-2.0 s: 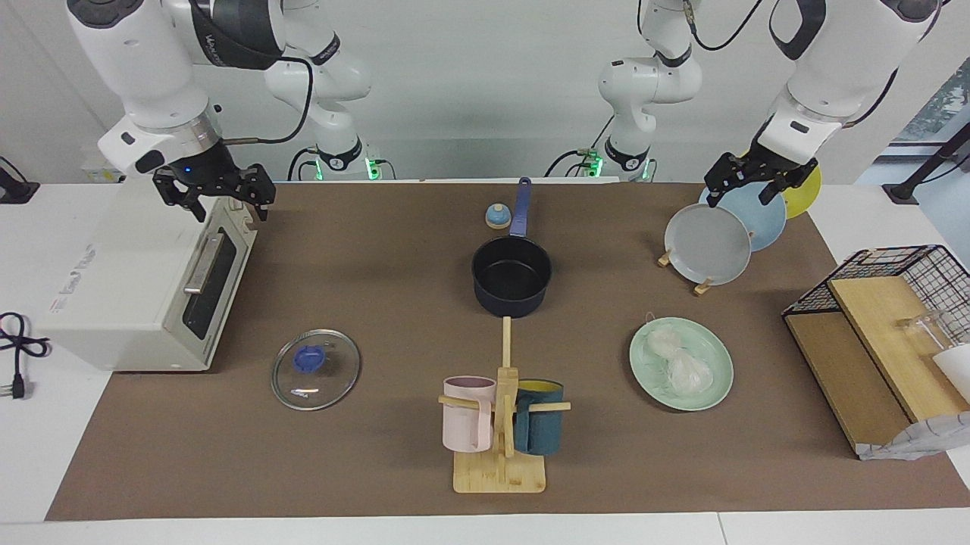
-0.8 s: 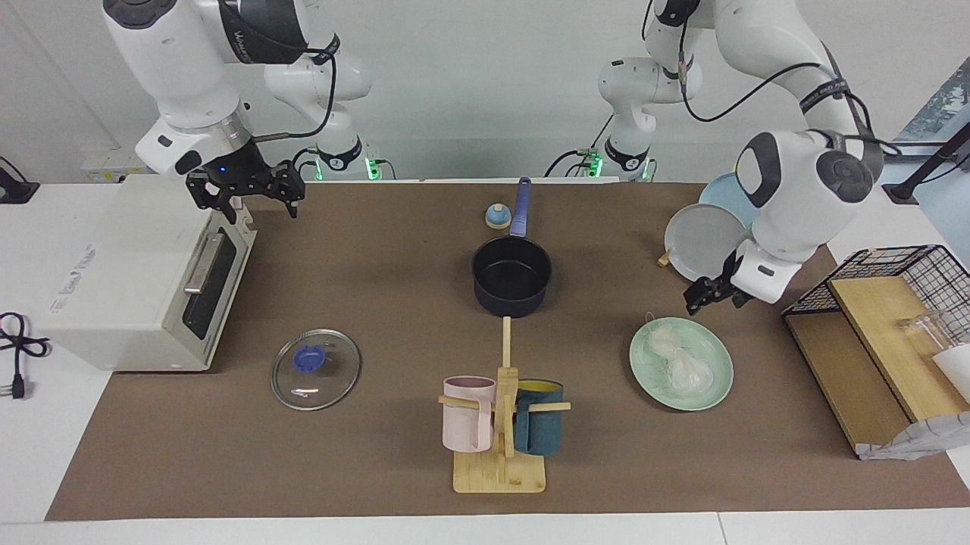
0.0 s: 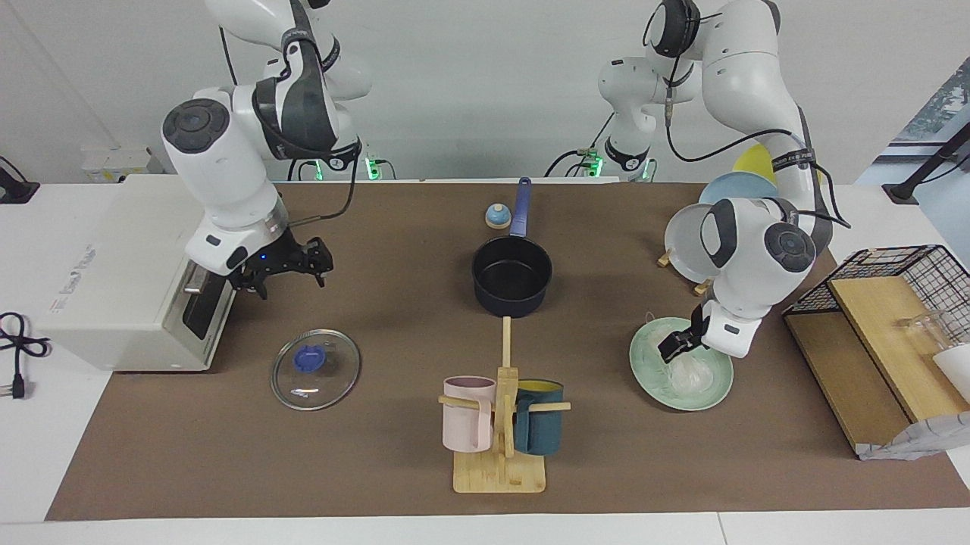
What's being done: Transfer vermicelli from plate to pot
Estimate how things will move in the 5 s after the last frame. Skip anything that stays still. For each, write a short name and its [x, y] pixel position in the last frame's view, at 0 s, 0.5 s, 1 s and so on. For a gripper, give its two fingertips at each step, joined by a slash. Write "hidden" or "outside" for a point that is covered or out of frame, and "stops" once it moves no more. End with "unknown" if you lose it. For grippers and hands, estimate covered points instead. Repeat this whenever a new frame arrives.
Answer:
white vermicelli bundle: [682, 365] [682, 366] [683, 367] [688, 364] [631, 258] [569, 253] [531, 264] [522, 273] [517, 277] stops
glass lid with blue knob: [315, 369] [315, 369] [315, 369] [315, 369] [315, 369] [315, 369] [312, 368] [313, 365] [323, 357] [334, 343] [381, 301]
robot's left gripper: [670, 360]/[706, 346] [665, 364]/[697, 351] [672, 361]/[683, 357] [685, 355]/[696, 350] [613, 248]/[625, 244] [535, 254]/[547, 251] [518, 259]/[529, 256] [512, 271]/[522, 268] [508, 274]/[518, 271] [507, 263]/[536, 255] [603, 226]/[647, 218]
robot's right gripper: [267, 326]/[319, 312] [271, 360]/[319, 348] [287, 372]/[333, 360] [292, 373]/[335, 361] [292, 372]/[334, 361] [297, 372]/[330, 363] [301, 371]/[328, 363] [301, 369]/[328, 361] [310, 360]/[337, 352] [329, 331]/[357, 321] [372, 302]/[401, 292]

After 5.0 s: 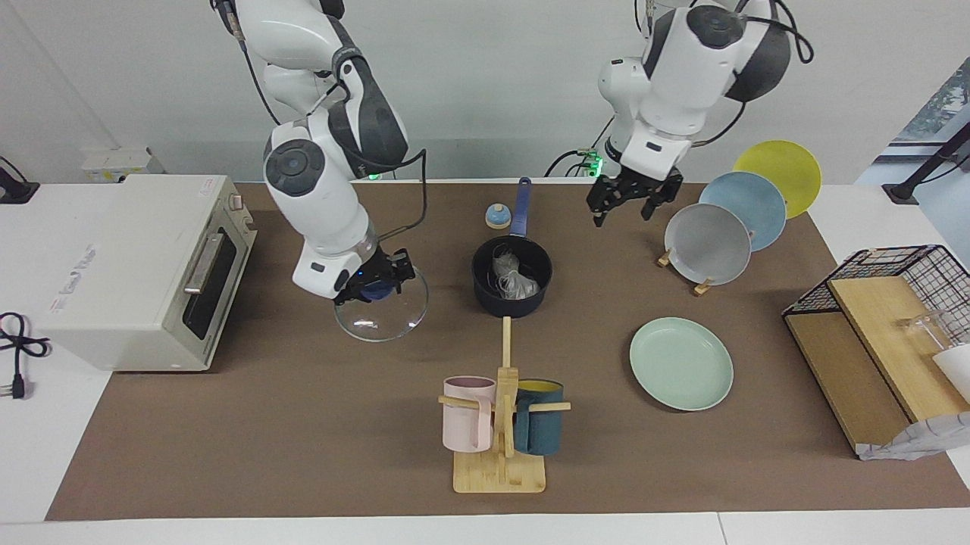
glass lid with blue knob: [380, 301] [441, 279] [500, 258] [521, 260] [517, 267] stops
robot's left gripper: [601, 226]/[645, 218] [697, 234]/[743, 232] [695, 232]/[741, 229] [714, 218]/[762, 215] [707, 233]/[755, 230] [703, 228]/[752, 224] [706, 221]/[755, 218] stops
robot's right gripper: [371, 302]/[400, 292] [448, 271]/[476, 265] [505, 249]/[532, 245] [512, 257]/[539, 254] [509, 266]/[535, 263] stops

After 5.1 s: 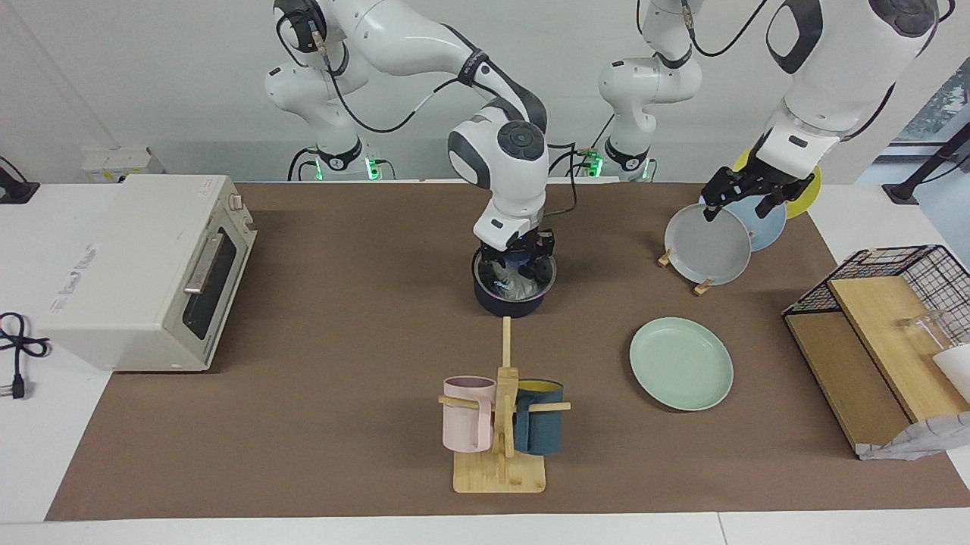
robot's right gripper: [503, 269]/[528, 267] [500, 268]/[526, 266] [502, 267]/[527, 265] [502, 267]/[528, 265] [498, 266]/[532, 263] [494, 263]/[538, 259] [425, 245]/[475, 242] [291, 216]/[347, 212] [236, 220]/[294, 214] [205, 226]/[262, 222] [200, 222]/[258, 219]

